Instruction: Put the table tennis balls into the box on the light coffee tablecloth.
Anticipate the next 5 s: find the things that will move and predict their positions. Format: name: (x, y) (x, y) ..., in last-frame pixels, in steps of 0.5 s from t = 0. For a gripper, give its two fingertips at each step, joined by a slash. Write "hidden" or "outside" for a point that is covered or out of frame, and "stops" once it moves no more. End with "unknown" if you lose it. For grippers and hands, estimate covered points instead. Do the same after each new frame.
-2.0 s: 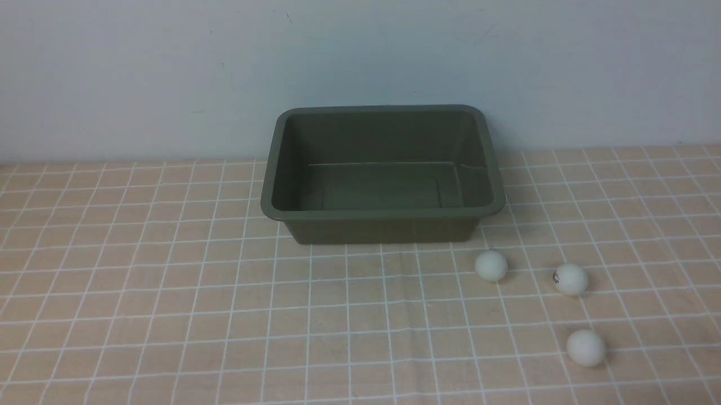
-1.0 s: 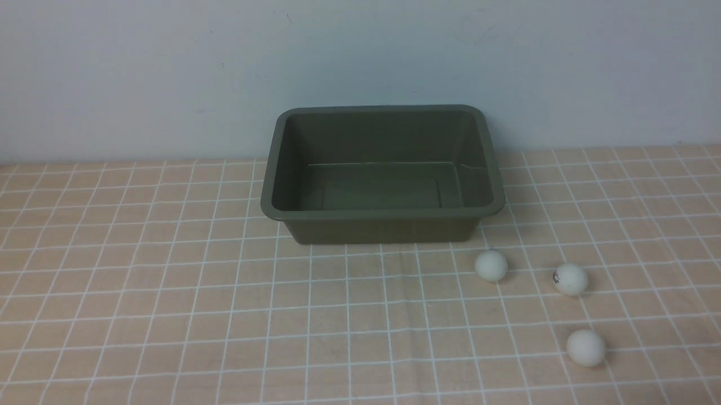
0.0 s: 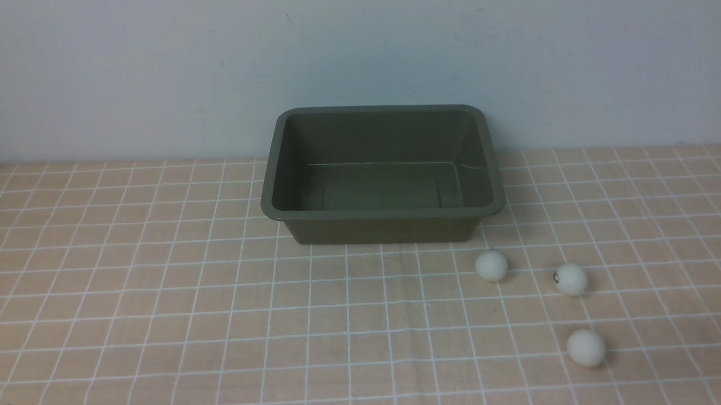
robot's right gripper: outside outside outside outside outside (667, 325)/(667, 324) (643, 304)/(644, 304) (629, 331)/(645, 326) (591, 340)/(636, 323) (575, 338)/(618, 320) (571, 349)/(613, 331)

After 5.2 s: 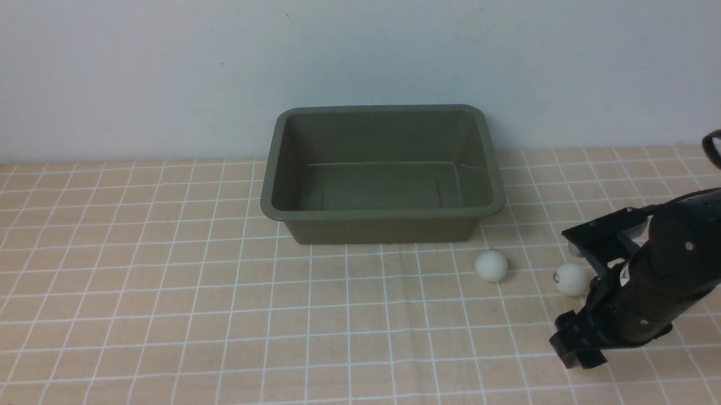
white table tennis ball: hidden hidden (492, 178) (438, 178) (402, 218) (373, 219) hidden hidden hidden (342, 220) (351, 219)
white table tennis ball with logo: (570, 279) (570, 279) (570, 279) (570, 279) (570, 279) (570, 279) (570, 279) (570, 279) (573, 279) (580, 278) (513, 184)
robot's right gripper: (571, 356)/(611, 339) (564, 332)/(593, 321) (476, 167)/(503, 160) (424, 172)/(447, 166) (434, 140)/(463, 128) (539, 55)/(582, 35) (594, 225)/(634, 213) (560, 267)/(595, 258) (552, 275)/(586, 266) (560, 280)/(586, 273) (519, 150)/(546, 146)

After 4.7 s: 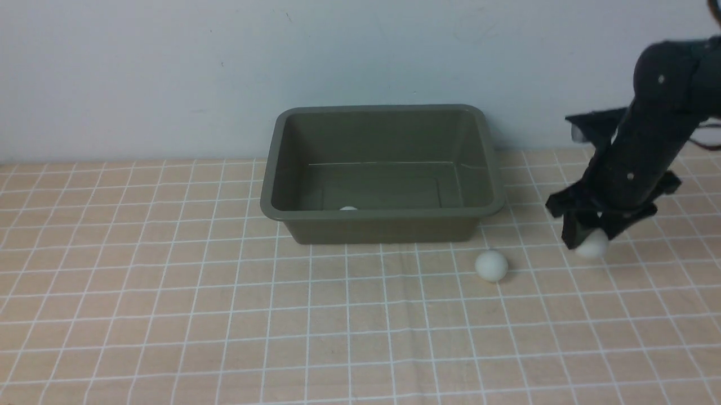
white table tennis ball with logo: (590, 242) (461, 146) (427, 183) (411, 201) (395, 218) (384, 217) (379, 217) stops
robot's right gripper: (571, 244)/(600, 238) (447, 142)/(473, 136) (412, 183)/(436, 174) (416, 159)/(442, 148) (500, 88)/(535, 72) (516, 253)/(547, 239) (483, 260)/(513, 249) (480, 267)/(508, 255) (477, 274)/(503, 262) (494, 284)/(522, 273) (457, 170)/(485, 158)

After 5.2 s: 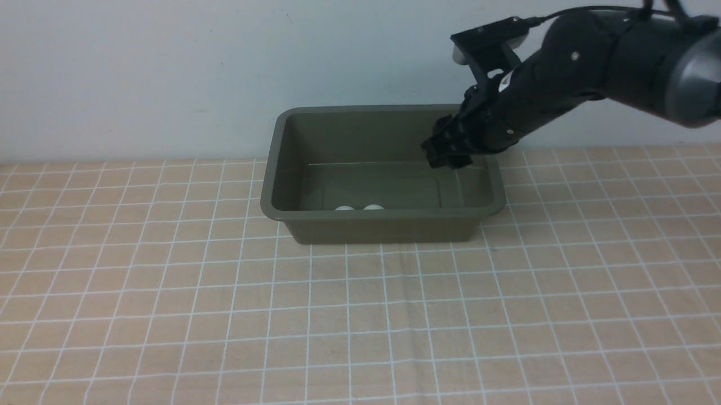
white table tennis ball: hidden hidden (393, 202) (384, 197) (372, 193) (371, 192) (375, 193) (380, 195) (383, 194) stops
robot's right gripper: (435, 157)/(462, 146) (411, 176)/(435, 166) (412, 180)/(437, 170) (475, 52)/(478, 51) outside outside outside outside outside stops

